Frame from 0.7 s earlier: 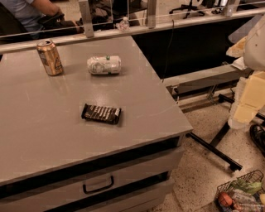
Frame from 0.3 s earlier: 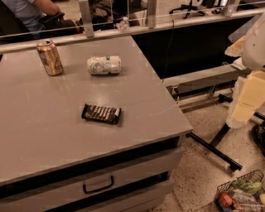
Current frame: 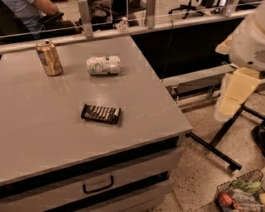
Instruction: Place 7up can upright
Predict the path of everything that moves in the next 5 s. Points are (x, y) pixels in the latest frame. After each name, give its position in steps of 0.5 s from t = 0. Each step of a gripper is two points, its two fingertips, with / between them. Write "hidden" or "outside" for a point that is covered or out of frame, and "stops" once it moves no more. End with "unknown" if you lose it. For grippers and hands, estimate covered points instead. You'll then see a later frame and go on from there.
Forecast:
robot gripper: (221, 119)/(224, 92) (191, 101)/(194, 77) (170, 83)/(171, 63) (155, 70)/(155, 52) (147, 67)/(147, 50) (131, 84)/(132, 64) (121, 88)/(122, 67) (115, 85)/(116, 64) (108, 82)/(110, 62) (102, 82)/(103, 62) (97, 81)/(99, 61)

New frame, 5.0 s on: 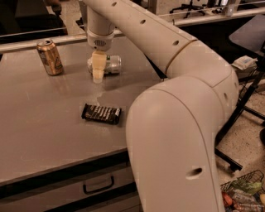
white and green 7up can: (104, 65) (104, 61) (103, 57) (102, 54) (102, 56) (103, 58) (105, 58) (106, 60) (107, 62) (108, 65) (109, 67)
robot gripper: (97, 81)/(99, 61) (95, 74)/(97, 59) (93, 68)/(95, 56) (90, 63)/(92, 53) (90, 62)/(92, 50) (91, 61)/(95, 46) (94, 60)/(99, 44) (95, 60)/(103, 45) (96, 61)/(105, 47) (97, 63)/(106, 50) (101, 67)/(111, 51)

